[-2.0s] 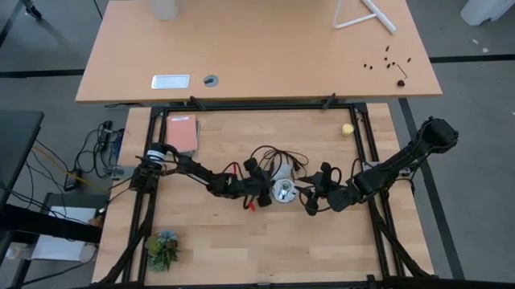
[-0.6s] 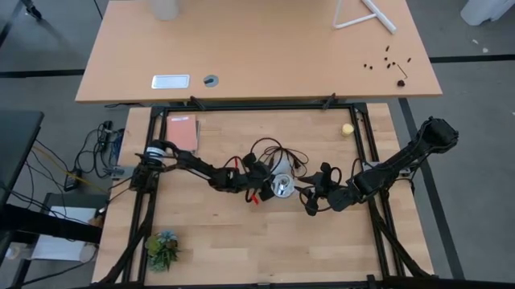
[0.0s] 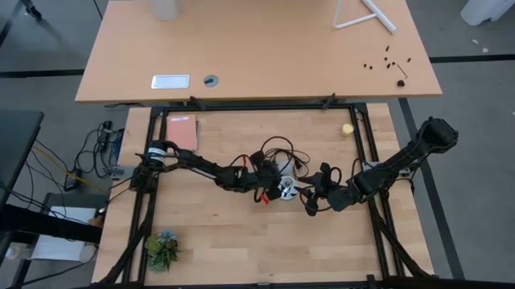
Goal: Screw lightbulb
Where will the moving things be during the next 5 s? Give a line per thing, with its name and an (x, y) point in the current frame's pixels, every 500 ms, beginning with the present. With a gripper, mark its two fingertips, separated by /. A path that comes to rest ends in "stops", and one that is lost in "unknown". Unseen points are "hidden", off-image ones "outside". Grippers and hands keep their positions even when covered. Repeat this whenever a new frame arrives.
white lightbulb: (284, 166) (285, 165) (282, 162) (281, 159) (279, 156) (282, 156) (280, 159) stops
robot's left gripper: (278, 164)/(282, 173) (280, 161)/(284, 169) (275, 160)/(278, 169) (271, 152)/(275, 162) (271, 156)/(273, 161) (277, 147)/(279, 153) (266, 159)/(268, 165) (262, 172)/(264, 178) (272, 165)/(276, 171) (274, 160)/(278, 166) (272, 160)/(276, 166)

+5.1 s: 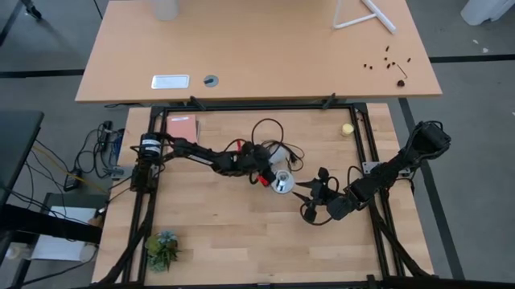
white lightbulb: (278, 156) (275, 153) (275, 151) (274, 149) (273, 148) (274, 148) (277, 148) (273, 152) (259, 164) (237, 172) (221, 179)
coiled black power cord: (280, 155) (278, 152) (278, 151) (278, 150) (274, 148) stops
robot's left gripper: (269, 158)/(273, 165) (268, 153)/(272, 161) (273, 153)/(277, 160) (268, 150)/(273, 156) (262, 151)/(266, 158) (263, 154)/(265, 157) (266, 151)/(268, 156) (261, 152)/(263, 158) (239, 162)/(240, 167) (226, 174)/(228, 179) (212, 185)/(215, 189)

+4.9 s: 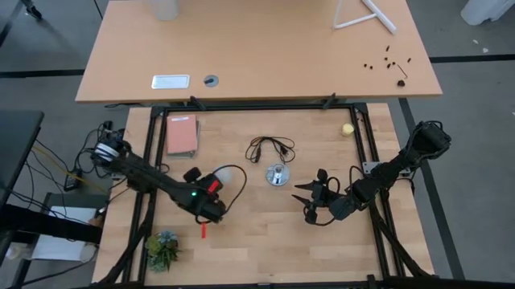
white lightbulb: (220, 177) (222, 187) (223, 186) (224, 187) (225, 187) (225, 188) (225, 191) (223, 199) (224, 205) (225, 203) (226, 194)
robot's left gripper: (213, 183)/(216, 187) (214, 192)/(217, 197) (214, 190)/(217, 194) (214, 188)/(217, 195) (213, 187)/(218, 195) (214, 186)/(219, 195) (225, 193)/(228, 204) (219, 193)/(222, 204) (226, 205)/(227, 218) (218, 210)/(214, 222) (204, 203)/(198, 214)
robot's right gripper: (292, 195)/(295, 186) (292, 195)/(295, 187) (291, 196)/(294, 188) (290, 197)/(292, 188) (290, 197)/(292, 188) (290, 198)/(292, 189) (291, 204)/(292, 195) (306, 198)/(306, 189) (315, 201)/(313, 192) stops

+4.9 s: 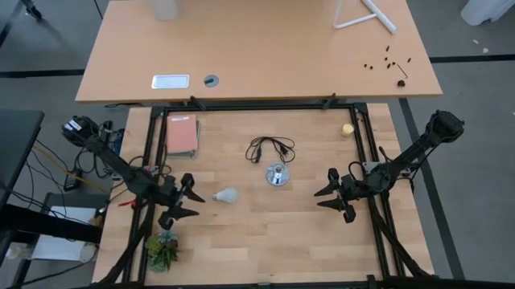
robot's left gripper: (205, 203)/(199, 214) (205, 198)/(200, 209) (205, 199)/(200, 210) (202, 198)/(198, 210) (201, 197)/(197, 209) (197, 206)/(192, 217) (195, 204)/(189, 215) stops

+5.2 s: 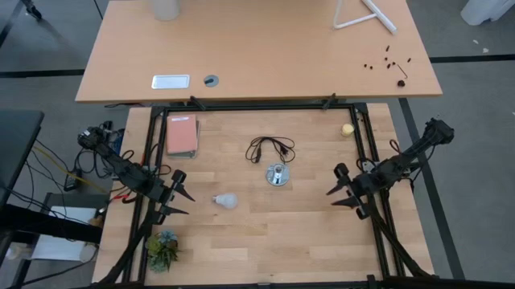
white lightbulb: (225, 201) (226, 194) stops
robot's right gripper: (330, 203)/(325, 194) (334, 202)/(329, 193) (334, 194)/(329, 185) stops

